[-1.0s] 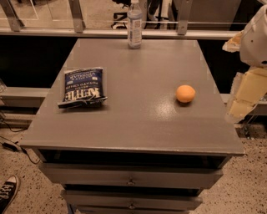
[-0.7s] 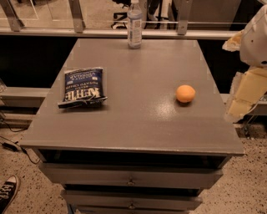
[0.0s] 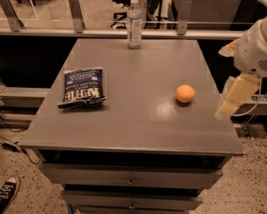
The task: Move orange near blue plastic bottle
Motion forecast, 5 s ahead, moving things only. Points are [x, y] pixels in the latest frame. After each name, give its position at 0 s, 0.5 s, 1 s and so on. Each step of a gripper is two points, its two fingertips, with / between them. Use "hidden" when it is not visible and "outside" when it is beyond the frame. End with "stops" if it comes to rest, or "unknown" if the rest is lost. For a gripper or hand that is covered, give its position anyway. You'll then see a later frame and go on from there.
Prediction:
orange: [185, 94] [185, 94] [185, 94] [185, 94] [184, 94] [184, 92] [186, 83] [190, 67] [186, 63] [175, 51] [164, 43]
robot gripper: [219, 116]/[220, 53] [201, 111]/[210, 58] [187, 108]/[202, 62] [180, 110]/[196, 67] [176, 107]/[187, 78] [174, 100]/[181, 83] [176, 90]/[183, 75] [181, 75]/[187, 59] [176, 71]/[183, 55] [167, 58]/[173, 44] [156, 49]/[162, 36]

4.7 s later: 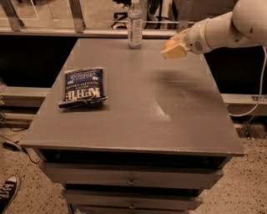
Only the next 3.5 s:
orange: [171, 48] [161, 40] [156, 39] [153, 40] [151, 41] [148, 42] [145, 43] [143, 44]
robot gripper: [163, 54]/[169, 40] [153, 46]/[159, 34] [148, 44]/[154, 32] [146, 45]/[152, 34] [143, 45]/[149, 36] [139, 46]/[146, 36] [139, 49]/[149, 36] [141, 53]/[156, 35]

